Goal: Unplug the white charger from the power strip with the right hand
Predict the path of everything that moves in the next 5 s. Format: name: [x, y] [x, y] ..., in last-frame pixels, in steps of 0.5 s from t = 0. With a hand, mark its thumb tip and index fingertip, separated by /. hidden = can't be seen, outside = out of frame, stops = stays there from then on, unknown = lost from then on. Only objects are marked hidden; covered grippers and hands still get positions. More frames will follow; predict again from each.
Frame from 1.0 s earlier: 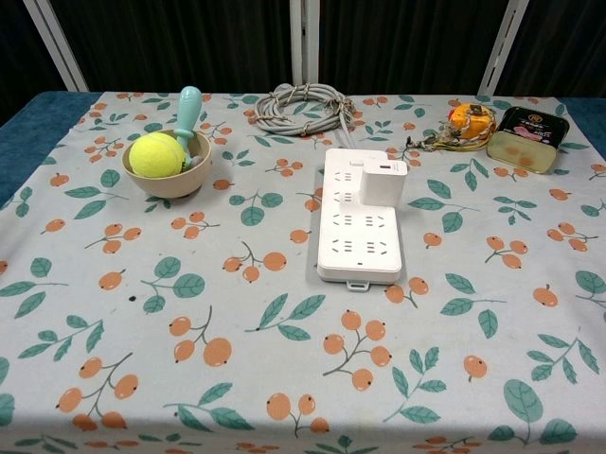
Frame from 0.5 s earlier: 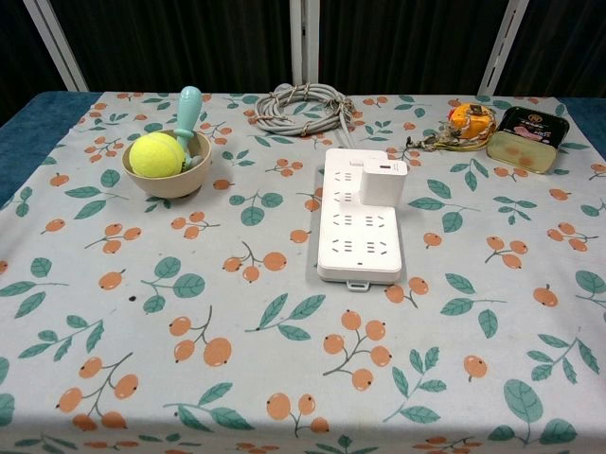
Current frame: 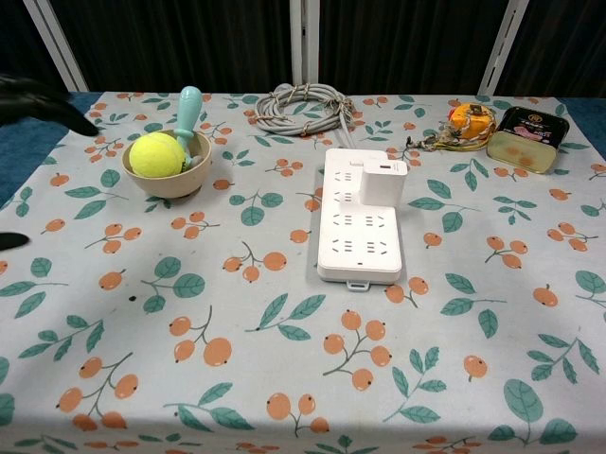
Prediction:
white charger: [383, 183] [383, 183] [383, 183] [383, 183] [383, 183] [383, 182] [387, 175] [394, 162] [466, 161] [460, 193] [457, 193]
left robot hand: [27, 239]/[98, 133] [241, 323]/[336, 254] [304, 319]/[387, 253] [320, 318]/[394, 248] [321, 322]/[394, 250] [321, 319]/[392, 249] [320, 318]/[391, 247] [317, 315]/[388, 245] [285, 259]/[352, 174] [179, 177]/[223, 81] outside
right robot hand: outside [478, 132]/[415, 40] [402, 184]/[345, 102] [398, 199]/[346, 131] [387, 213]/[350, 168] [380, 194]/[363, 172] [383, 186]/[366, 163] [392, 170]/[376, 147] [465, 166]/[447, 146] [480, 196]/[440, 129] outside

